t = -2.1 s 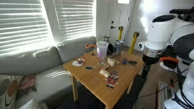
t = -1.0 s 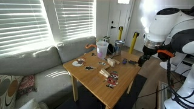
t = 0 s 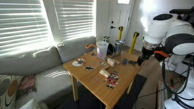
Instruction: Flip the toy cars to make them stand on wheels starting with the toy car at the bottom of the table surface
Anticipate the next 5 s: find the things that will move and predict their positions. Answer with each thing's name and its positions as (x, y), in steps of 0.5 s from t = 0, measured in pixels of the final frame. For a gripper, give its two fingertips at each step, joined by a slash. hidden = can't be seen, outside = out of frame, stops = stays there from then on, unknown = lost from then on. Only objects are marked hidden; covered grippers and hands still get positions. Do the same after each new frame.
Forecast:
dark green toy car: (132, 62) (132, 62) (132, 62) (132, 62) (133, 64) (135, 66) (137, 65) (138, 64) (139, 64) (142, 64) (144, 64)
gripper: (146, 59)/(139, 65) (141, 58)/(134, 62) (139, 60)/(133, 63) (138, 61)/(134, 64) (137, 63)/(135, 64) (138, 66)/(136, 67) (142, 66)/(140, 66) (143, 65)/(141, 65) (144, 65)/(142, 64) (149, 65)/(146, 64) (151, 64)/(148, 62)

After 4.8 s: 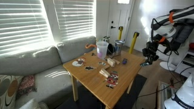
dark green toy car: (145, 64) (144, 64) (145, 63) (141, 63) (138, 62) (138, 62) (138, 61) (138, 61) (138, 62) stops
gripper: (151, 65)/(147, 63) (150, 64)/(147, 62) (150, 63)/(147, 62) (147, 63)/(144, 61) (143, 62)/(140, 60) (142, 61)/(139, 59) (142, 60)/(139, 58) (142, 59)/(139, 58) (141, 62)/(137, 61) (141, 62)/(137, 60) (144, 61)/(135, 58)

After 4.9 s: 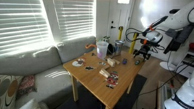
gripper: (143, 62)/(135, 59) (146, 58)/(136, 54) (141, 54)/(132, 50) (139, 53)/(130, 50) (136, 56)/(126, 52) (131, 59)/(121, 56) (128, 62)/(121, 59) (127, 62)/(122, 61) (130, 62)/(120, 59) (127, 63)/(121, 61) (127, 62)/(123, 61)

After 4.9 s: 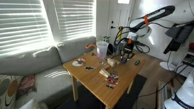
blue toy car: (124, 60) (130, 57) (134, 56) (138, 55) (141, 54) (141, 52) (143, 53) (142, 54) stops
gripper: (126, 62)/(122, 61) (132, 59)/(128, 58) (137, 57)/(133, 55) (138, 57)/(134, 56) (143, 56)/(139, 54) (142, 55)/(139, 53) (145, 55)/(141, 53) stops

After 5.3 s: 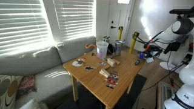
blue toy car: (141, 55) (142, 55) (142, 54) (141, 53) (139, 54) (139, 55) (139, 55) (138, 56) (138, 56) (137, 55) (136, 55)
gripper: (144, 55)/(140, 54) (144, 55)/(141, 54) (145, 54)/(142, 53) (144, 53)/(140, 52) (141, 53)/(138, 52) (141, 54)/(137, 53) (141, 54)/(138, 53) (142, 57)/(139, 56) (142, 55)/(139, 54) (141, 55)/(137, 54) (139, 56)/(136, 55)

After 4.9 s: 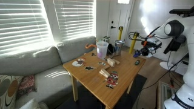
blue toy car: (136, 54) (136, 56) (135, 57) (135, 57) stops
gripper: (139, 55)/(136, 54) (139, 56)/(136, 55) (138, 58)/(135, 57) (137, 58)/(134, 57) (137, 59)/(133, 57) (137, 59)/(133, 58) (139, 59)/(132, 57) (141, 58)/(132, 54) (148, 52)/(138, 49) (150, 45)/(141, 41) (151, 44)/(141, 40)

